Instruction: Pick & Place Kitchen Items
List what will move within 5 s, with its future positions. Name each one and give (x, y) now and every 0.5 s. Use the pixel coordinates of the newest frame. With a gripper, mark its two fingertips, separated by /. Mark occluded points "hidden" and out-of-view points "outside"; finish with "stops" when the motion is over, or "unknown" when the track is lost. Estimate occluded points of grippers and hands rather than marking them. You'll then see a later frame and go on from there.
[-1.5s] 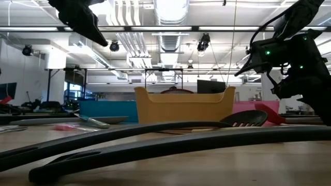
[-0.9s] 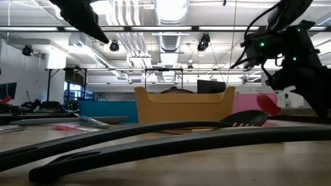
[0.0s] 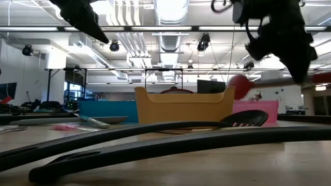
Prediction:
red serving spoon: (283, 83) (270, 75) (256, 67) (248, 64) (255, 78) (252, 88) (251, 97) (251, 101) stops
robot's right gripper: (300, 82)/(301, 83) (248, 50)/(248, 51) (240, 49)/(240, 48) (252, 69)/(252, 68) (256, 82)/(256, 81) (253, 89)/(252, 88) (250, 102)/(249, 102) (251, 107)/(250, 106) (250, 105)/(249, 102) (243, 81)/(245, 80) (235, 52)/(236, 52)

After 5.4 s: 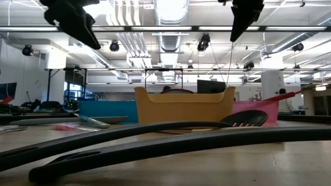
knife with pale green handle: (93, 121) (93, 121) (93, 121) (93, 121) (93, 121) (91, 121) (106, 86) (121, 50) (113, 39) (104, 27) (100, 18)
robot's left gripper: (99, 48)/(97, 48) (85, 67)/(78, 70) (88, 84)/(79, 88) (96, 100)/(87, 104) (95, 115)/(86, 118) (94, 127)/(85, 130) (91, 120)/(88, 121) (114, 56)/(112, 57) (121, 8)/(120, 8) (111, 2)/(111, 2) (111, 1)/(112, 1)
robot's right gripper: (232, 42)/(232, 42) (236, 37)/(236, 37) (236, 37)/(236, 37) (235, 37)/(235, 37) (235, 37)/(235, 37) (235, 37)/(235, 37) (236, 37)/(236, 37) (236, 37)/(236, 37) (220, 30)/(220, 30) (212, 33)/(212, 33) (213, 29)/(213, 29)

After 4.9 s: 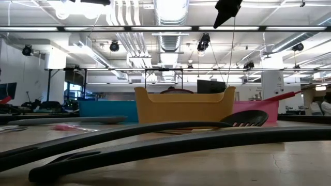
knife with pale green handle: (98, 18) (107, 16) (110, 14) (105, 14) (108, 16) (114, 18) (118, 18) (123, 20) (125, 21) (131, 21) (161, 16)
robot's left gripper: (109, 2)/(110, 3) (120, 2)/(120, 2) outside outside outside outside outside outside outside outside outside
robot's right gripper: (214, 28)/(214, 28) (206, 30)/(206, 30) (185, 3)/(185, 3) outside outside (133, 4)/(138, 5) (123, 6)/(131, 11) (116, 7)/(122, 12) (116, 20)/(119, 21) (119, 22)/(121, 22) (166, 27)/(166, 28)

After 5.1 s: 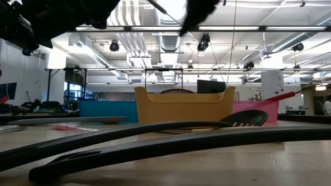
knife with pale green handle: (168, 15) (199, 40) (207, 49) (207, 49) (206, 50) (206, 50) (188, 51) (159, 52) (130, 54) (123, 69) (115, 87)
robot's left gripper: outside (146, 26)/(142, 22) (166, 52)/(162, 50) (173, 55)/(169, 54) (174, 53)/(171, 52) (173, 54)/(172, 53) (169, 53)/(167, 53) (150, 50)/(149, 50) (118, 52)/(118, 52) (113, 71)/(113, 72) (109, 89)/(109, 89)
robot's right gripper: (181, 35)/(181, 36) (224, 54)/(223, 55) (229, 60)/(228, 61) (230, 60)/(229, 61) (229, 60)/(228, 61) (229, 61)/(228, 61) (213, 54)/(211, 58) (197, 15)/(197, 26) outside outside outside

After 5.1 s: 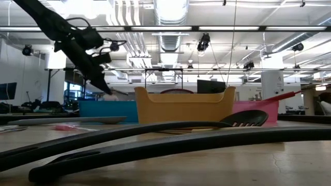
robot's left gripper: (108, 92)/(108, 93) (106, 107)/(106, 108) (105, 112)/(106, 113) (106, 103)/(109, 104) (114, 75)/(117, 74) (118, 49)/(117, 43) (96, 56)/(88, 50) (83, 75)/(76, 70) (71, 103)/(63, 102) (71, 112)/(61, 112) (67, 117)/(58, 116)

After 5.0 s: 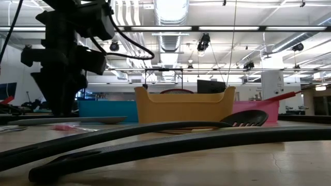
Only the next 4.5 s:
pink spatula with clear handle: (75, 128) (76, 128) (79, 128) (83, 124) (88, 120) (96, 109) (114, 73) (157, 51) (191, 52) (189, 76)
yellow plastic bin: (185, 109) (185, 109) (185, 109) (186, 109) (187, 109) (190, 109) (197, 109) stops
robot's left gripper: (67, 117)/(58, 116) (64, 125)/(55, 125) (67, 128)/(58, 128) (66, 131)/(58, 133) (62, 133)/(62, 133) (62, 111)/(62, 112) (88, 81)/(88, 81) (133, 64)/(133, 63) (173, 68)/(173, 68) (163, 93)/(163, 93)
robot's right gripper: outside outside outside/(214, 0) outside/(214, 1) outside/(214, 1) outside outside outside (224, 0)/(223, 6) (226, 1)/(225, 7)

